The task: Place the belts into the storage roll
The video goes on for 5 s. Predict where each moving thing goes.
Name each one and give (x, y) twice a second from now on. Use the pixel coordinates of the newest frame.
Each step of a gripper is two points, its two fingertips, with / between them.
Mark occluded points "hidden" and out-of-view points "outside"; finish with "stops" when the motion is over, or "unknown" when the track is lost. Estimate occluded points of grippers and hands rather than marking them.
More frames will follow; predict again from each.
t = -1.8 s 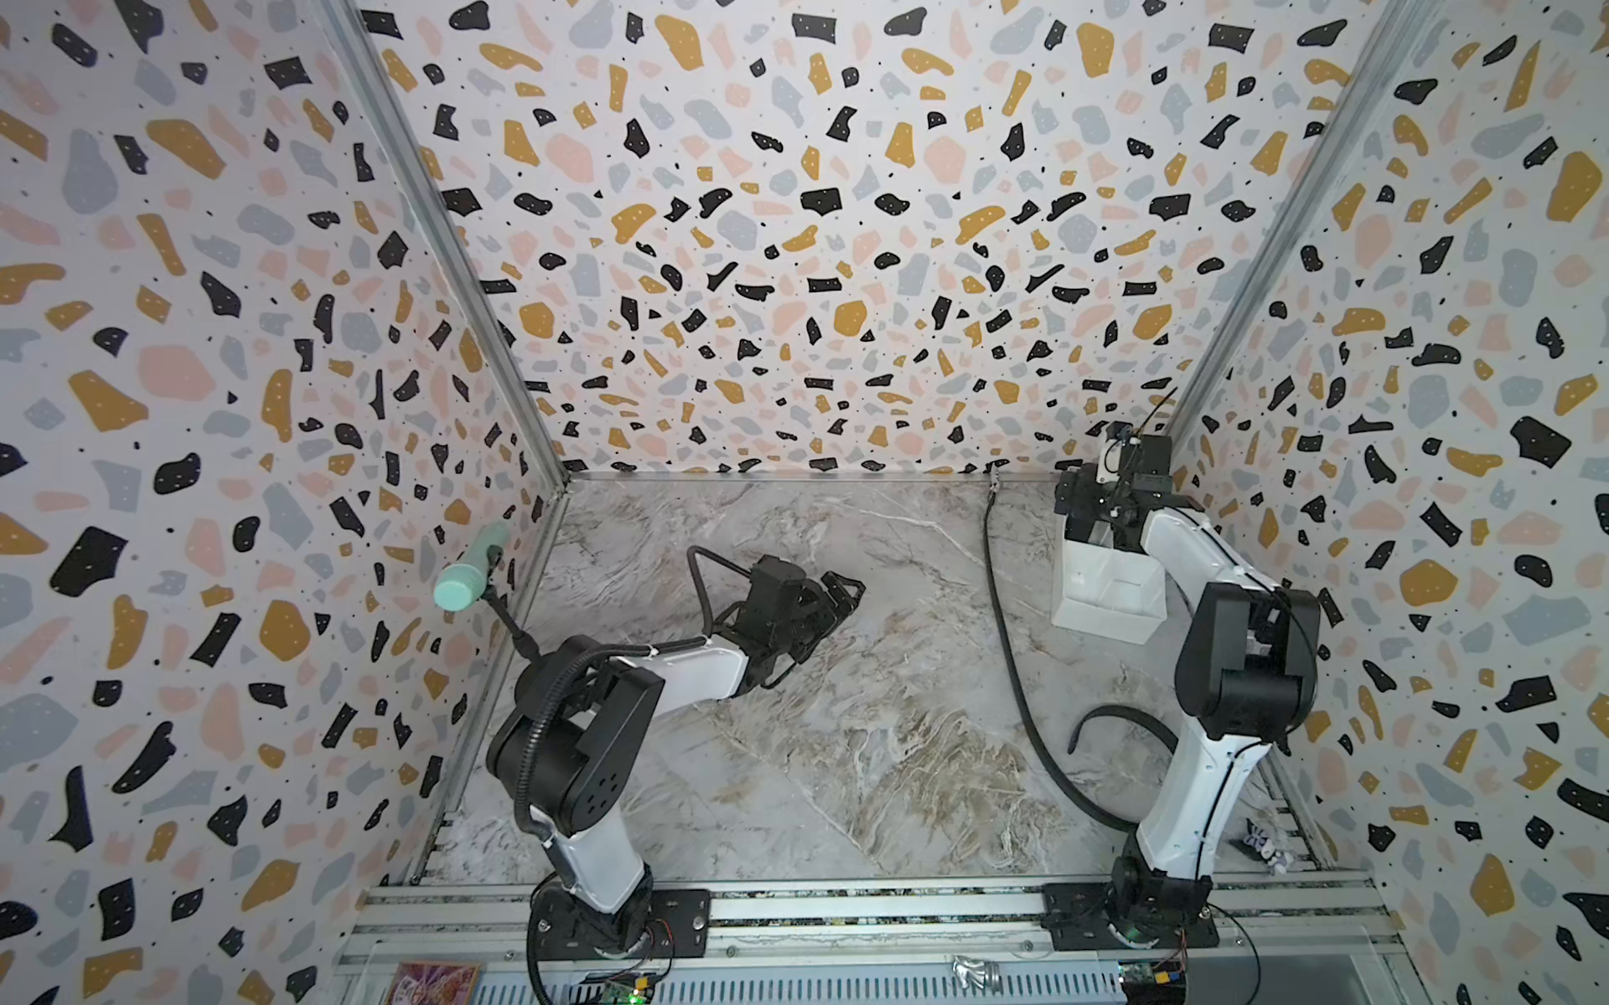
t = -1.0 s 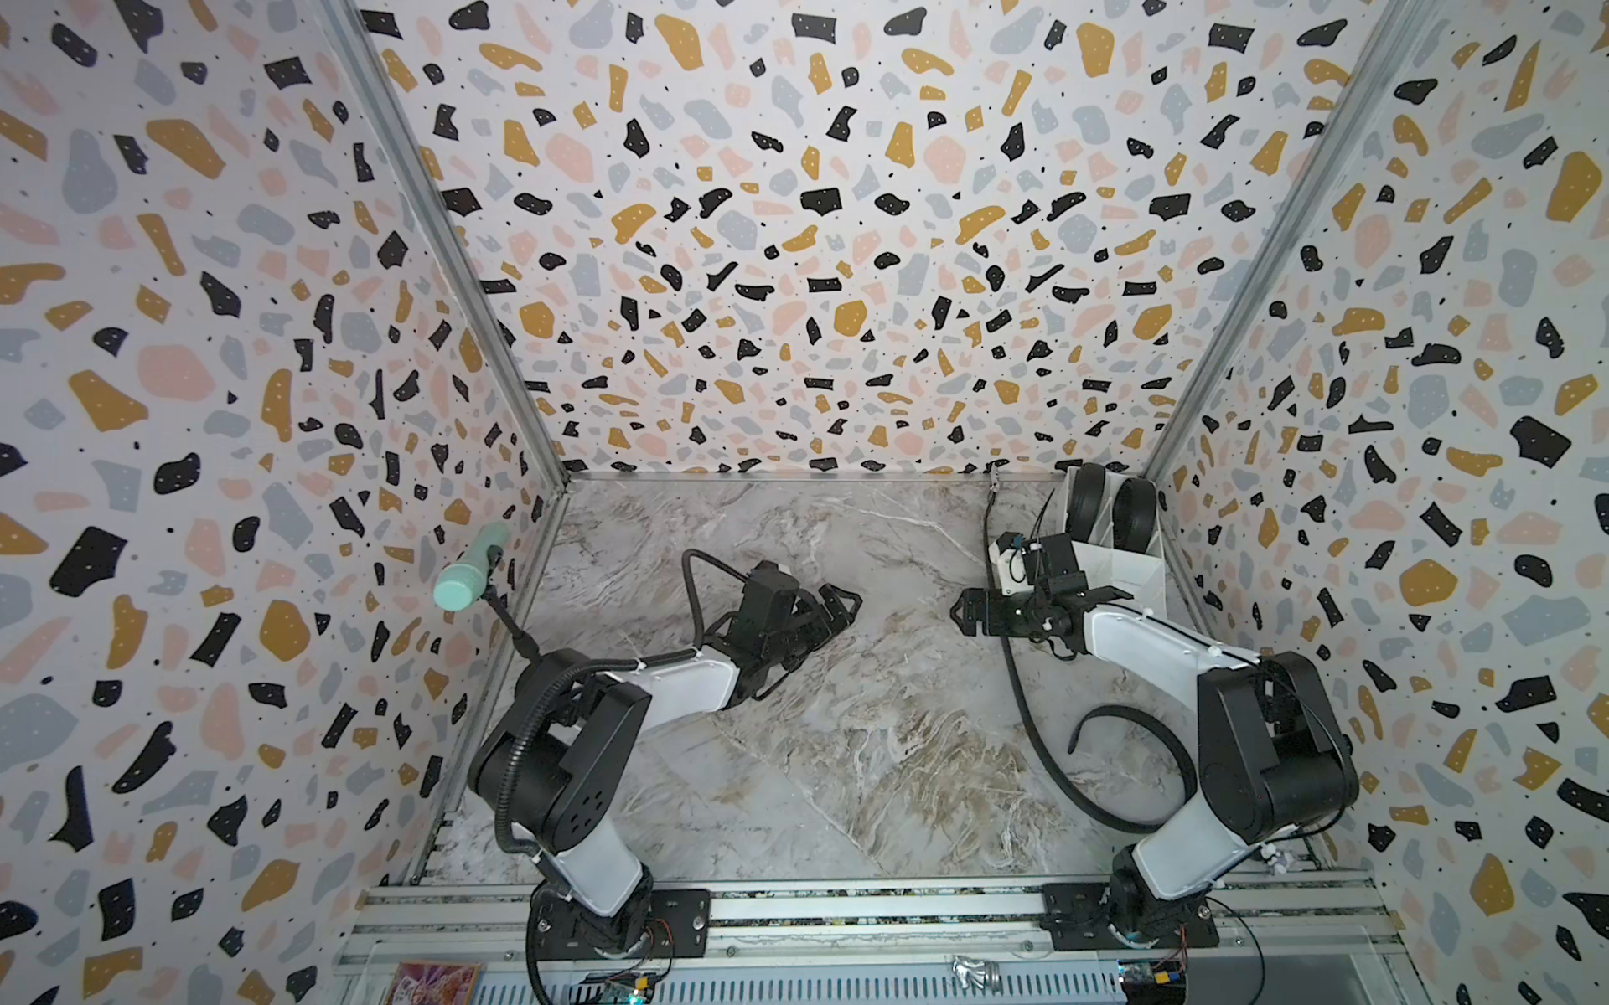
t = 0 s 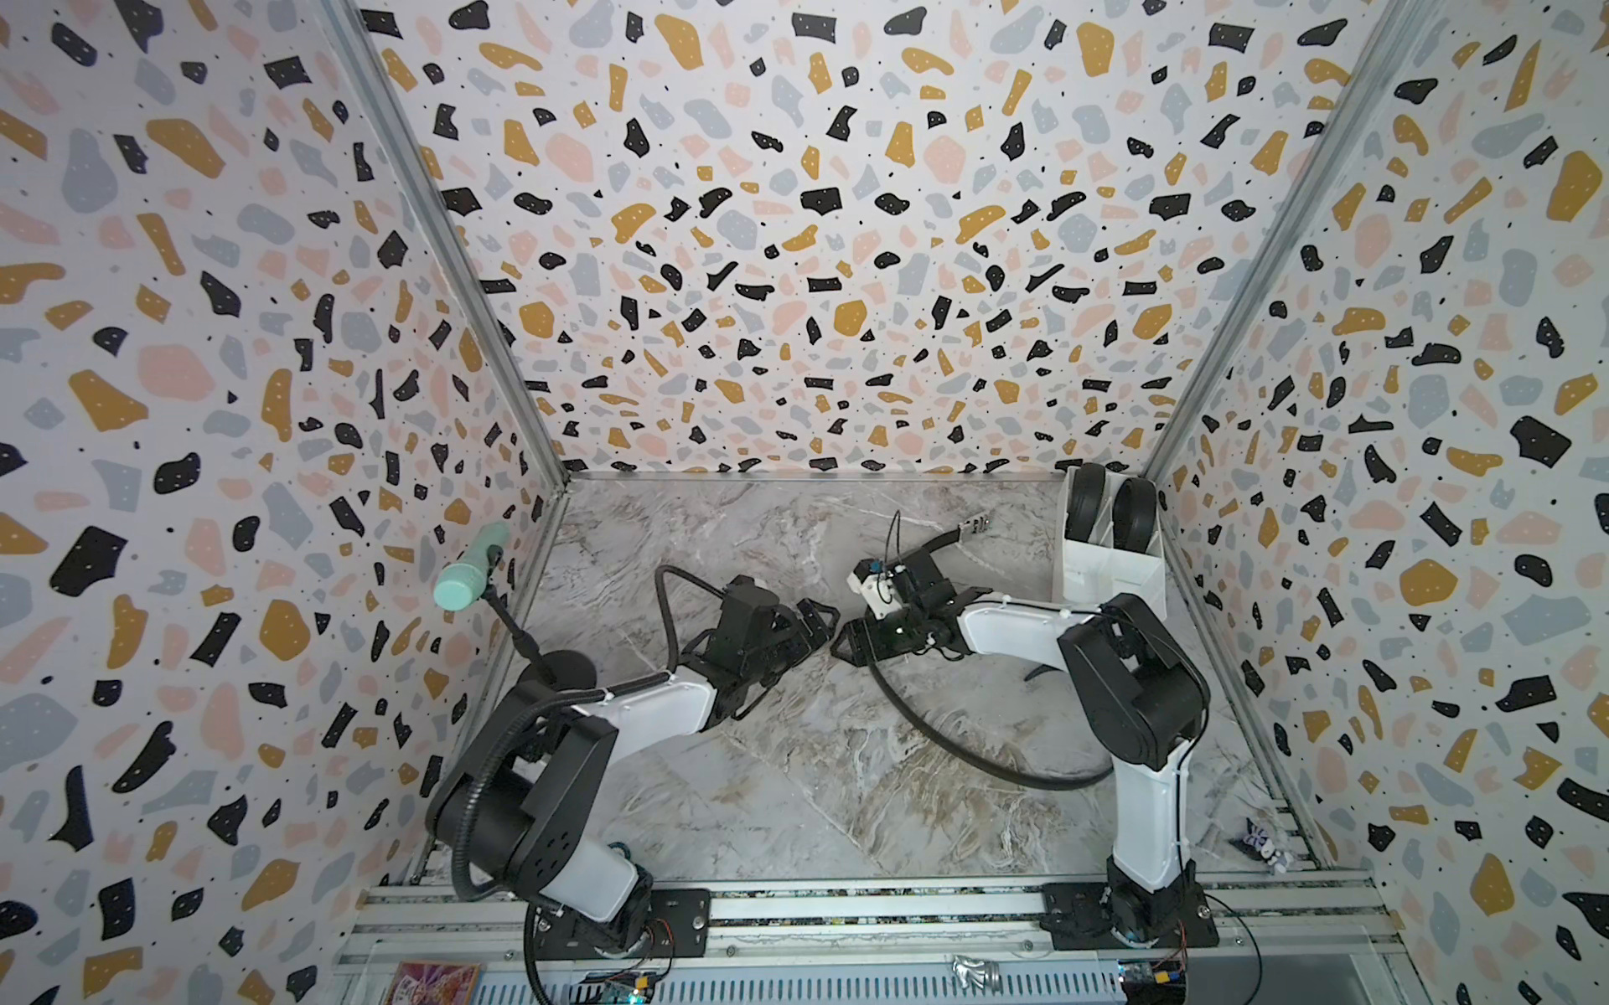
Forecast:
long black belt: (981, 683) (968, 682) (963, 681) (963, 681) (935, 688) (885, 685) (835, 682) (825, 681) (825, 681) (825, 693) (836, 703)
left gripper: (837, 613)/(825, 633) (852, 595)/(848, 617) (862, 603)/(858, 627) (857, 631)/(848, 651) (842, 648)/(827, 665) (830, 636)/(812, 649) (817, 623)/(797, 634) (804, 651)/(774, 661) (829, 671)/(814, 692) (835, 678)/(820, 701) (865, 698)/(849, 717)
right gripper: (840, 636)/(842, 658) (912, 620)/(916, 642) (981, 643)/(986, 666) (1035, 681)/(1041, 705) (1032, 702)/(1041, 724) (960, 681)/(968, 703) (889, 660)/(895, 683) (850, 548)/(855, 573) (839, 539)/(848, 562) (875, 570)/(888, 593) (891, 574)/(903, 595)

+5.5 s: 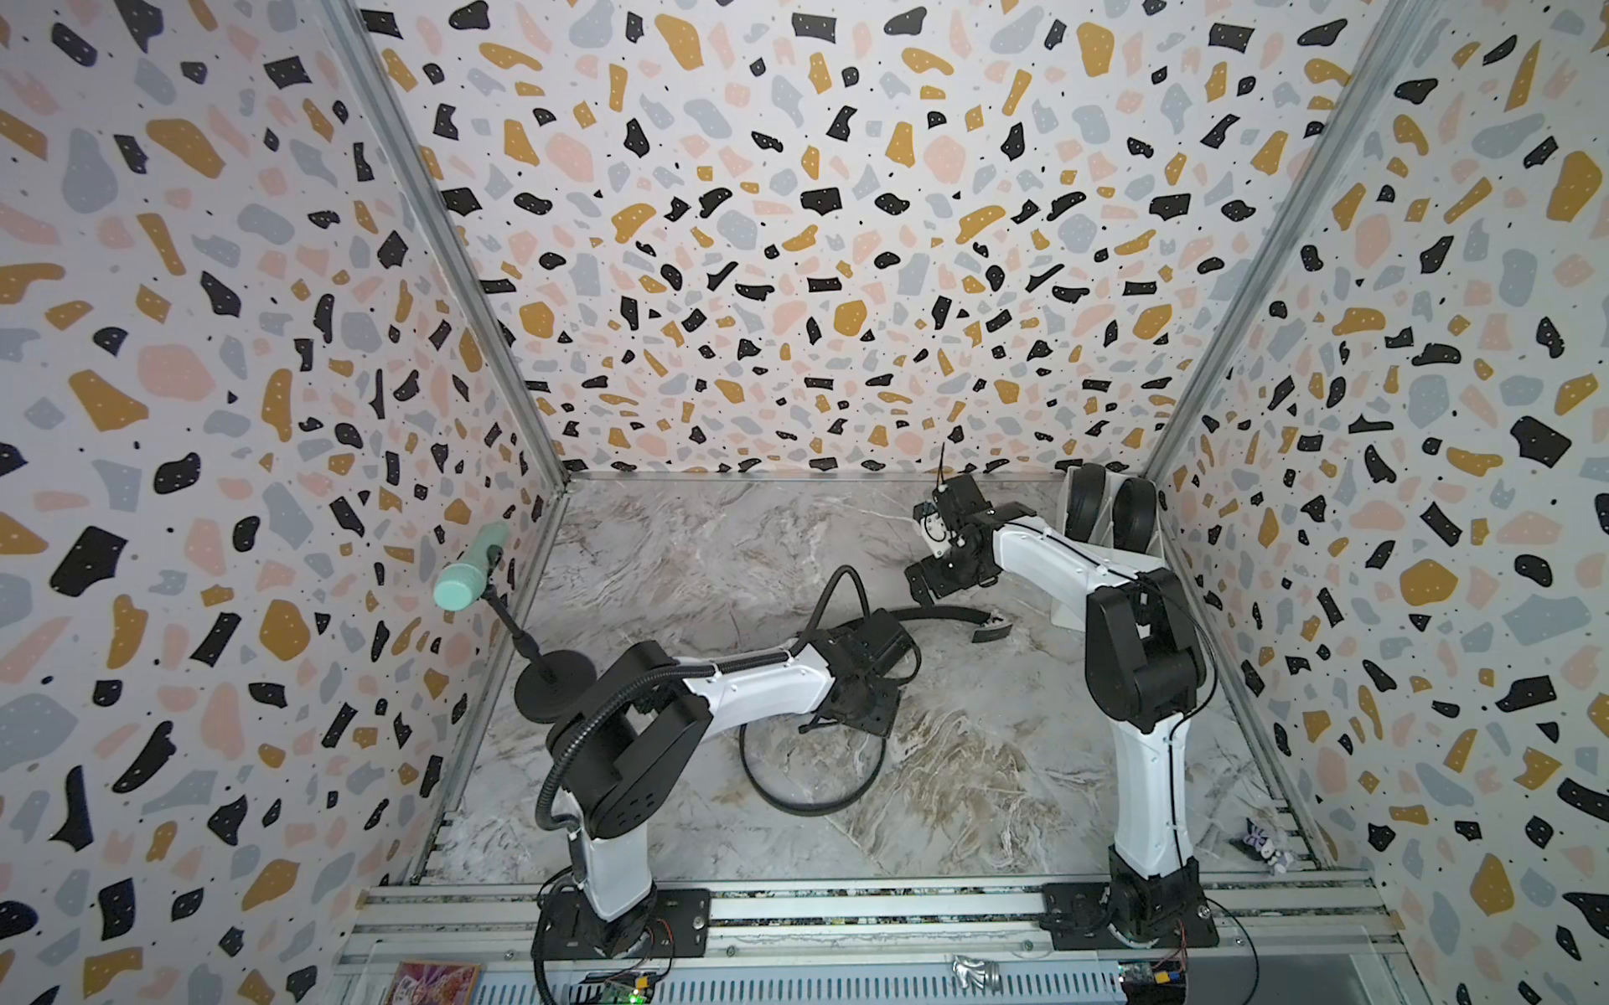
long black belt: (847, 714) (842, 701) (837, 688) (852, 651) (847, 666) (836, 656) (829, 648) stops
left gripper: (895, 719)/(877, 734) (881, 700)/(862, 712) (867, 681)/(847, 691) (872, 621)/(855, 633) (875, 603)/(857, 616) (869, 608)/(851, 620) (861, 607)/(842, 620) (855, 643)/(837, 658) (856, 695)/(840, 710) (857, 719)/(840, 734) (857, 729)/(840, 744)
right gripper: (908, 578)/(918, 598) (905, 598)/(918, 616) (902, 618)/(918, 633) (920, 643)/(935, 656) (852, 711)/(870, 726) (866, 684)/(881, 706) (884, 649)/(895, 673) (876, 592)/(883, 614) (850, 582)/(861, 603) (839, 602)/(855, 621) (832, 585)/(847, 606)

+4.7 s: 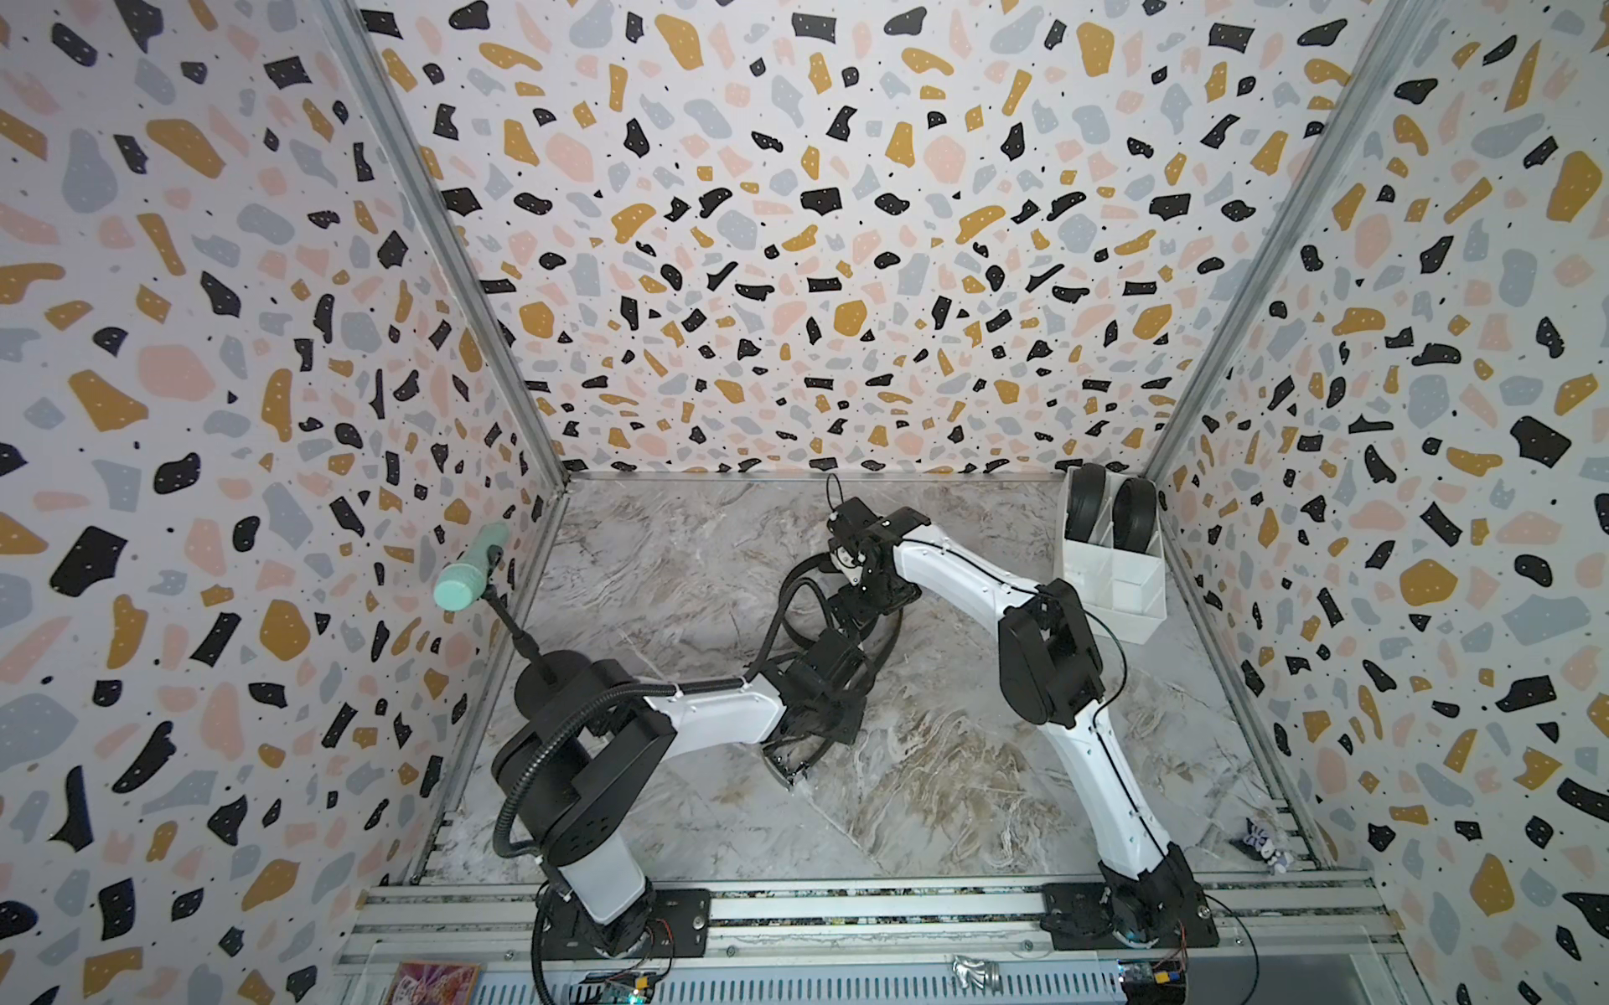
long black belt: (835, 643) (835, 641) (844, 645) (859, 651) (863, 652) (862, 653) (858, 654) (855, 656) (870, 685) (870, 701) (862, 701)
left gripper: (857, 729)/(840, 744) (857, 729)/(840, 744) (848, 725)/(831, 739) (822, 711)/(804, 723) (791, 690)/(773, 701) (766, 676)/(748, 686) (756, 668)/(739, 678) (752, 658)/(734, 668) (800, 629)/(783, 639) (828, 619)/(808, 629) (825, 621)/(802, 631)
right gripper: (835, 611)/(852, 628) (838, 590)/(853, 611) (865, 607)/(880, 626) (903, 623)/(919, 640) (929, 628)/(946, 645) (950, 629)/(968, 647) (956, 632)/(974, 649) (958, 638)/(975, 653) (932, 677)/(949, 691) (909, 695)/(926, 708) (902, 698)/(920, 711)

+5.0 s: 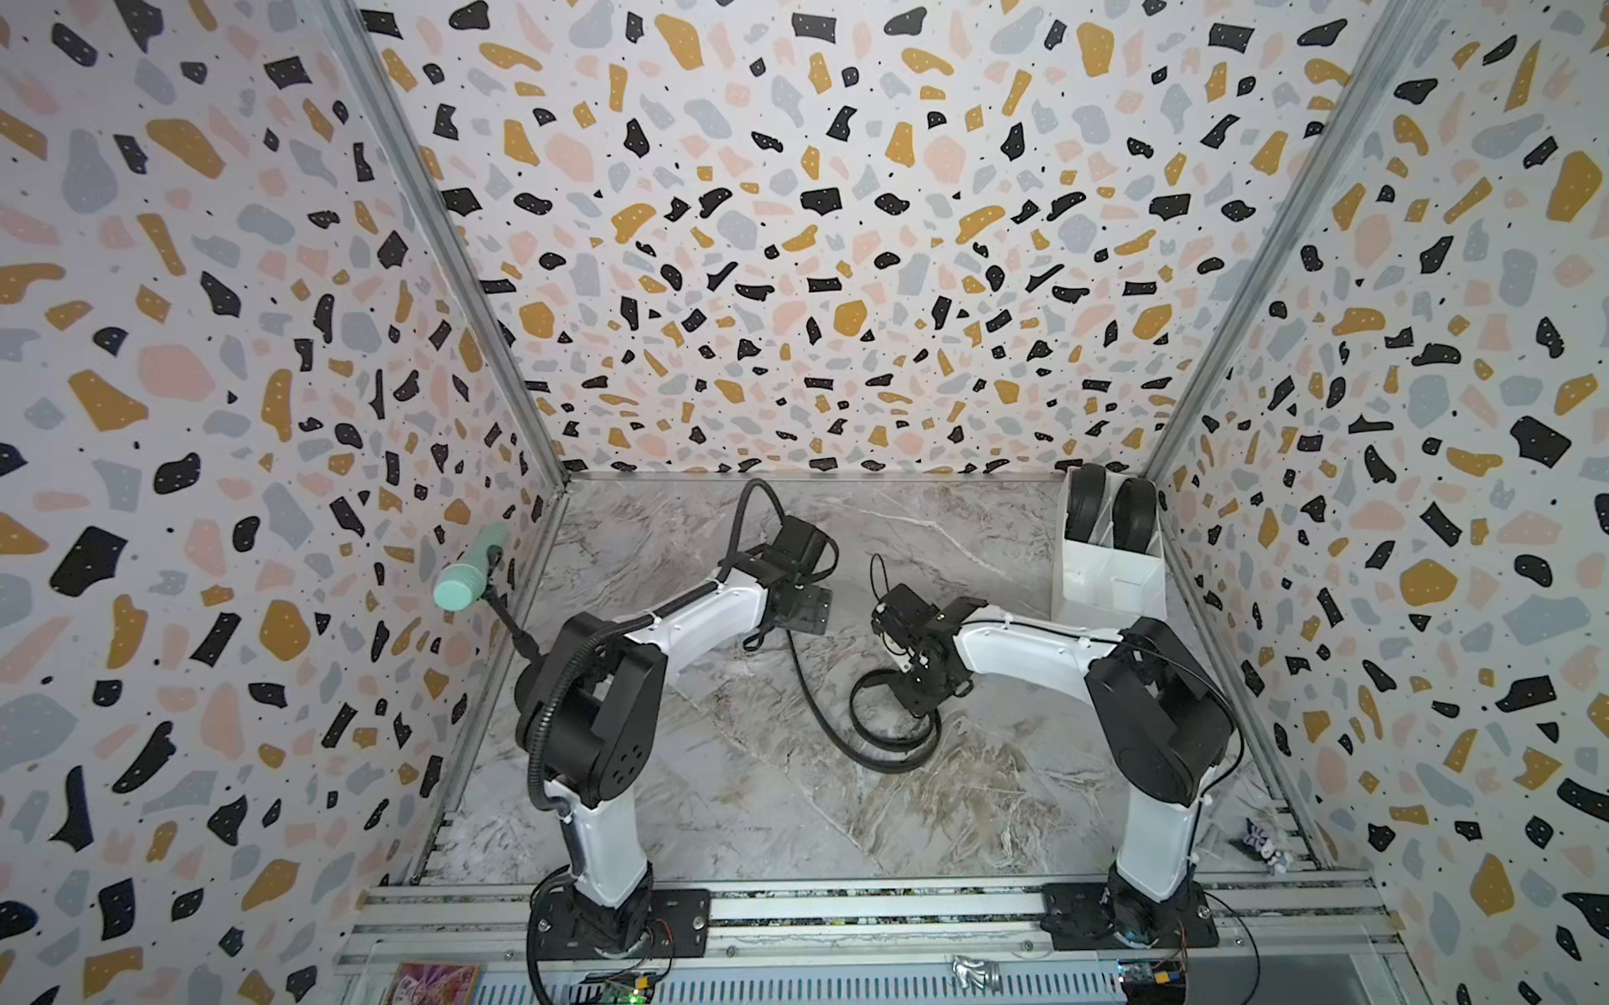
left gripper: (825, 621)/(802, 631) (809, 608)/(789, 621) (872, 600)/(855, 611) (858, 592)/(846, 612) (810, 621)/(802, 642) (797, 687)/(787, 711) (819, 712)/(805, 735) (821, 721)/(806, 744) (814, 734)/(799, 756) stops
right gripper: (902, 698)/(920, 711) (895, 709)/(913, 721) (852, 721)/(870, 736) stops

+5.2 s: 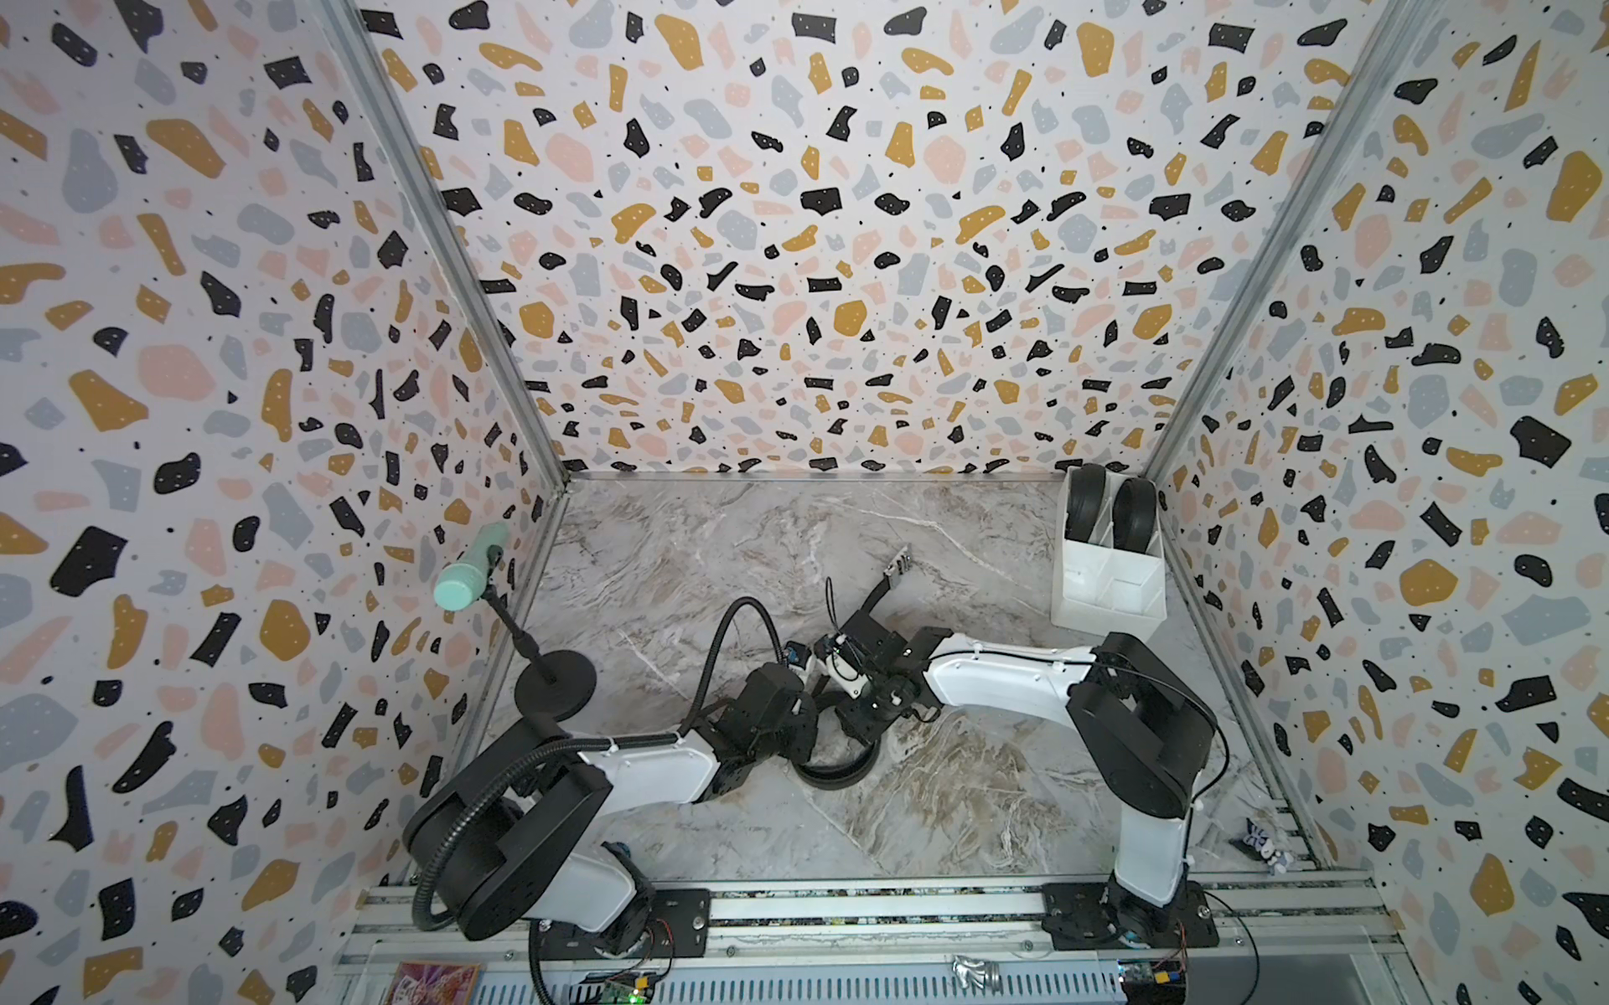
left gripper: (817, 739)/(802, 761) (826, 725)/(811, 746) (843, 704)/(826, 724) (858, 681)/(839, 702) (865, 666)/(845, 688) (870, 658)/(850, 681) (869, 658)/(849, 681) (862, 659)/(842, 682) (859, 678)/(841, 700) (880, 707)/(864, 728) (896, 727)/(880, 747)
right gripper: (850, 721)/(867, 736) (837, 616)/(852, 636) (851, 602)/(866, 623) (877, 644)/(892, 665) (895, 668)/(907, 692) (881, 639)/(889, 664) (868, 648)/(881, 671) stops

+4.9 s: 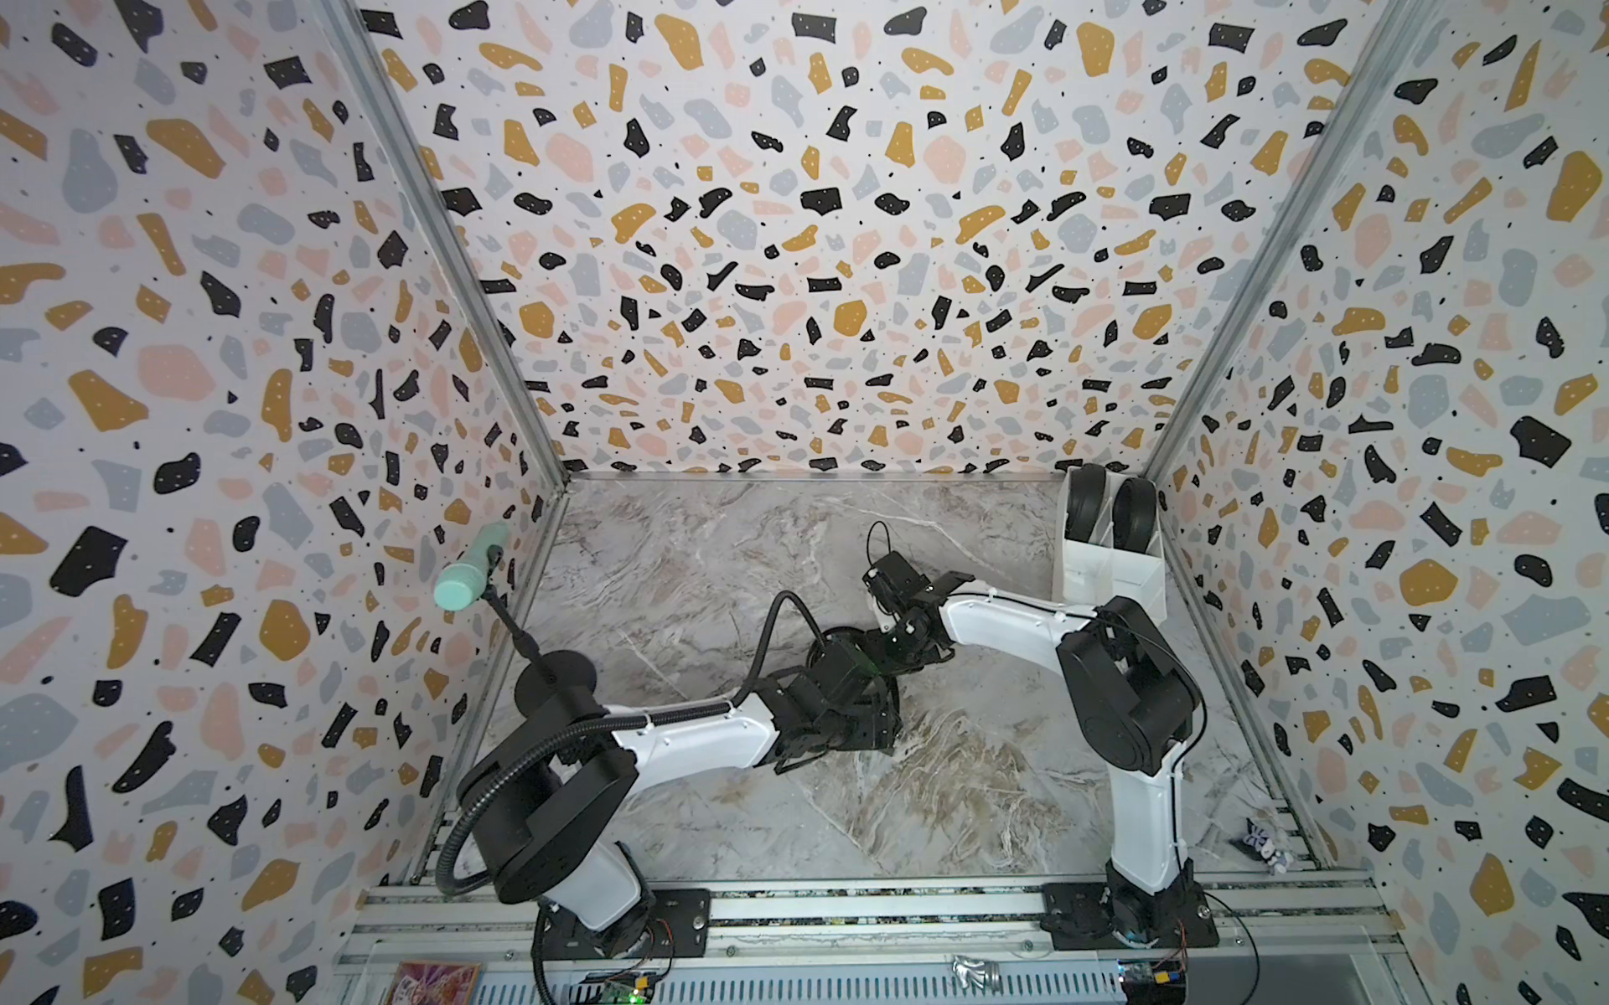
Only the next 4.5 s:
left gripper: (895, 729)/(880, 749) (898, 724)/(880, 741) (874, 720)/(855, 736) (850, 716)/(830, 731) (817, 746)/(797, 761) (817, 749)/(797, 764) (817, 746)/(797, 761) (822, 739)/(802, 754) (817, 746)/(797, 761) (855, 719)/(835, 736)
right gripper: (875, 651)/(890, 671) (875, 651)/(890, 671) (876, 656)/(891, 675) (877, 661)/(893, 678) (870, 666)/(885, 681) (872, 661)/(890, 676) (900, 673)/(918, 688) stops

